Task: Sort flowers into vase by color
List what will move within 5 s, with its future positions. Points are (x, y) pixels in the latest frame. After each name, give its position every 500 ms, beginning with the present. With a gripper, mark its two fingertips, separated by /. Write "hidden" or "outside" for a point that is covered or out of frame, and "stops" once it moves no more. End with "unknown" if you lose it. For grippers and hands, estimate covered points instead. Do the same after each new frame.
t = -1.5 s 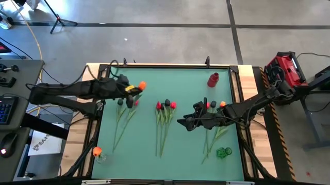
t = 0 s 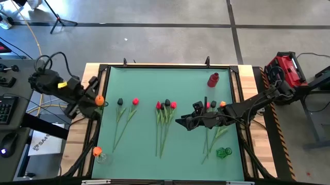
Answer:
orange tulip: (99, 104) (94, 114) (89, 123) (84, 133) (85, 139) (76, 144) (72, 154) (74, 160) (75, 167) (79, 167) (83, 167)
robot's left gripper: (104, 105)/(104, 105) (97, 113)/(97, 113) (101, 122)/(101, 122) (87, 135)/(87, 135) (88, 141)/(88, 141) (73, 149)/(73, 149) (69, 158)/(69, 158) (66, 160)/(66, 160) (72, 172)/(72, 172) (77, 174)/(77, 174) (80, 172)/(80, 172)
robot's right gripper: (176, 120)/(181, 117) (176, 119)/(181, 116) (175, 118)/(181, 116) (175, 118)/(181, 117) (175, 120)/(180, 119) (175, 109)/(180, 109) stops

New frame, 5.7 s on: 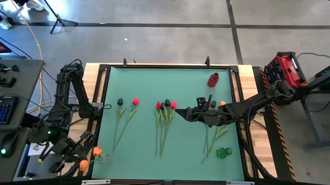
robot's left gripper: (86, 167)/(86, 167) (91, 163)/(88, 167) (92, 159)/(85, 166) (92, 154)/(85, 159) (91, 154)/(85, 159) (91, 151)/(87, 156) (102, 134)/(99, 139) (107, 115)/(105, 120) (112, 116)/(111, 120) (126, 113)/(127, 117) (143, 111)/(144, 115)
robot's right gripper: (176, 110)/(180, 110) (175, 110)/(180, 110) (175, 110)/(180, 110) (176, 110)/(181, 110) (175, 112)/(180, 111) (176, 113)/(181, 112) (179, 114)/(186, 113) (185, 116)/(193, 115) (188, 121)/(196, 118) (190, 121)/(199, 118) (200, 125)/(210, 121)

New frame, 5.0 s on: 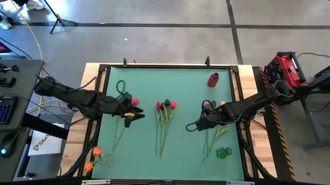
yellow tulip: (217, 136) (217, 136) (217, 136) (217, 136) (216, 134) (211, 125) (198, 110) (181, 91) (175, 93) (168, 94) (163, 90)
robot's left gripper: (143, 111)/(144, 115) (151, 105)/(154, 108) (154, 93)/(157, 96) (150, 88)/(152, 91) (150, 87)/(152, 90) (155, 90)/(157, 94) (165, 96)/(165, 100) (171, 103)/(169, 109) (172, 101)/(171, 107) (170, 104)/(170, 105) (162, 100)/(162, 100)
robot's right gripper: (200, 125)/(210, 121) (205, 123)/(215, 123) (213, 123)/(221, 125) (223, 124)/(228, 125) (223, 124)/(226, 125) (217, 119)/(217, 119) (202, 94)/(202, 94) (180, 87)/(180, 87) (168, 91)/(168, 91) (167, 91)/(167, 91) (168, 89)/(170, 86)

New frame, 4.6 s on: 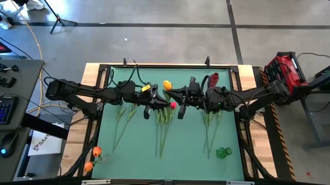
yellow tulip: (167, 95) (158, 90) (128, 88) (97, 106) (92, 121) (74, 132) (65, 137) (72, 143) (79, 149) (85, 153) (89, 153)
robot's left gripper: (170, 104)/(170, 105) (156, 96)/(156, 96) (130, 97)/(130, 97) (102, 118)/(102, 118) (96, 133)/(96, 133) (81, 141)/(81, 141) (79, 151)/(79, 151) (90, 151)/(90, 151) (89, 155)/(89, 155) (91, 157)/(91, 157) (94, 156)/(89, 159)
robot's right gripper: (167, 91)/(167, 91) (170, 89)/(172, 84) (177, 86)/(182, 80) (178, 88)/(184, 83) (184, 90)/(191, 87) (187, 88)/(193, 87) (184, 87)/(189, 87) (181, 95)/(186, 95) (178, 106)/(183, 105) stops

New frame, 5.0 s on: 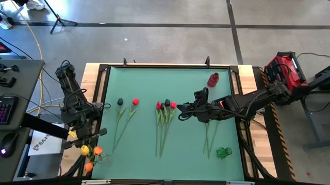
robot's left gripper: (94, 156)/(89, 159) (89, 156)/(83, 158) (90, 151)/(84, 154) (92, 153)/(86, 155) (88, 153)/(81, 155) (88, 153)/(81, 155) (87, 153)/(76, 155) (86, 149)/(76, 152) (112, 117)/(106, 122) (118, 107)/(116, 114) (124, 100)/(124, 106)
robot's right gripper: (178, 106)/(184, 105) (179, 109)/(185, 107) (175, 121)/(181, 118) (174, 121)/(181, 118) (173, 119)/(179, 117) (174, 120)/(181, 117) (175, 120)/(181, 118) (175, 121)/(181, 118) (186, 114)/(194, 113) (212, 112)/(219, 112) (216, 116)/(221, 116)

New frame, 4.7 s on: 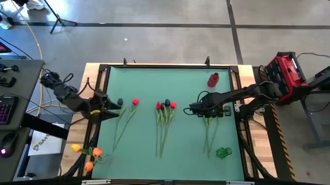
orange tulip: (218, 122) (218, 122) (218, 122) (218, 122) (218, 122) (218, 122) (214, 116) (193, 101) (180, 99) (175, 102) (175, 102)
robot's left gripper: (121, 108)/(120, 115) (129, 100)/(130, 106) (139, 90)/(140, 95) (145, 92)/(146, 96) (144, 88)/(146, 92) (144, 89)/(145, 92) (144, 90)/(144, 94) (150, 90)/(150, 94) (162, 90)/(160, 94) (173, 91)/(171, 97) (174, 92)/(173, 95)
robot's right gripper: (213, 116)/(218, 116) (218, 117)/(223, 117) (221, 115)/(226, 116) (224, 120)/(229, 121) (216, 121)/(220, 122) (218, 121)/(220, 122) (215, 117)/(215, 117) (193, 102)/(193, 102) (179, 102)/(179, 102) (176, 107)/(176, 107) (175, 107)/(176, 107)

